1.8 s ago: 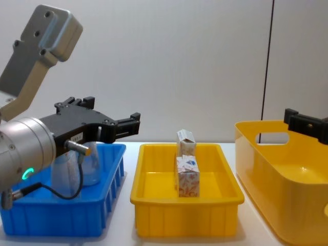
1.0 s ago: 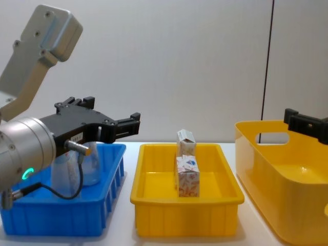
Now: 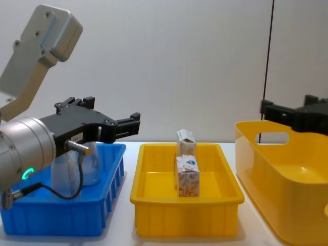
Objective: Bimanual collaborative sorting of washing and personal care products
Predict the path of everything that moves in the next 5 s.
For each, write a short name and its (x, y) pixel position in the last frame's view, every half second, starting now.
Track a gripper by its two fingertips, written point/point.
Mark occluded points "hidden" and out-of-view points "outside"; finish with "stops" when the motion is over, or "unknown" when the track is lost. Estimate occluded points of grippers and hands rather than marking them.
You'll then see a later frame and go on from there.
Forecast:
white carton with orange floral pattern: (188, 184) (188, 184) (188, 184) (188, 184) (188, 184) (188, 184) (188, 184) (187, 184) (185, 184) (189, 178) (194, 169)
right gripper: (263, 108)/(308, 102) (242, 111)/(280, 107) (220, 114)/(251, 112) (201, 119)/(226, 118) (192, 129)/(216, 127) (178, 138)/(201, 134) (169, 147)/(190, 142) (166, 154)/(189, 148) (163, 162)/(187, 154) (170, 154)/(191, 147) (180, 143)/(196, 137)

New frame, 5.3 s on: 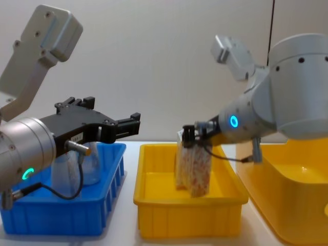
white carton with orange floral pattern: (197, 165) (208, 115) (258, 72) (306, 76) (302, 172) hidden hidden hidden hidden hidden hidden
left gripper: (90, 104)/(136, 122) (90, 104)/(136, 122) (90, 104)/(136, 122) (90, 104)/(136, 122) (90, 104)/(136, 122) (90, 104)/(136, 122) (90, 104)/(136, 122) (89, 104)/(135, 122) (78, 107)/(125, 124) (53, 114)/(102, 127) (47, 126)/(94, 135)
right gripper: (186, 136)/(199, 132) (197, 91)/(210, 88) (245, 47)/(258, 44) (296, 50)/(307, 46) (299, 63)/(327, 55) (294, 56)/(327, 50) (284, 47)/(324, 41) (270, 50)/(315, 37) (265, 55)/(308, 39) (263, 56)/(306, 40) (263, 57)/(306, 40)

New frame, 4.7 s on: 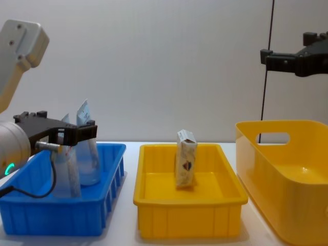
light blue and white tube: (66, 164) (66, 164) (69, 164) (74, 164) (72, 153) (76, 117) (97, 76) (132, 47) (157, 38) (163, 36) (166, 35)
left gripper: (43, 117)/(92, 129) (49, 132)/(95, 139) (59, 145)/(97, 148) (71, 150)/(91, 154) (72, 141)/(84, 144) (74, 105)/(87, 107) (95, 63)/(107, 65) (129, 34)/(140, 34) (154, 27)/(166, 26) (160, 24)/(172, 23) (164, 23)/(176, 22)
right gripper: (263, 57)/(306, 40) (263, 57)/(306, 40) (263, 57)/(306, 40) (263, 57)/(306, 40) (263, 57)/(306, 40) (263, 57)/(306, 40) (263, 57)/(306, 40) (263, 57)/(306, 40) (261, 56)/(304, 39) (245, 53)/(285, 36) (226, 54)/(261, 37)

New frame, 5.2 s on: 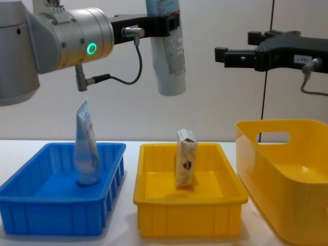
light blue and white tube: (167, 34) (168, 34) (168, 34) (168, 34) (167, 34) (166, 33) (172, 31) (182, 27) (213, 21) (257, 17) (274, 57)
left gripper: (165, 23)/(176, 22) (165, 23)/(177, 22) (165, 23)/(177, 22) (165, 23)/(177, 22) (164, 23)/(177, 21) (164, 22)/(178, 21) (159, 21)/(183, 21) (151, 20)/(191, 21) stops
right gripper: (217, 55)/(251, 38) (200, 61)/(229, 46) (183, 63)/(210, 49) (169, 65)/(196, 50) (163, 64)/(186, 52) (159, 63)/(177, 54) (165, 60)/(180, 53) (177, 55)/(191, 49) (207, 49)/(221, 44) (251, 45)/(264, 40) outside

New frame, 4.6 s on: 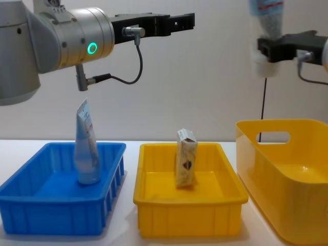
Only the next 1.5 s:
light blue and white tube: (266, 16) (276, 67) (286, 117) (296, 167)

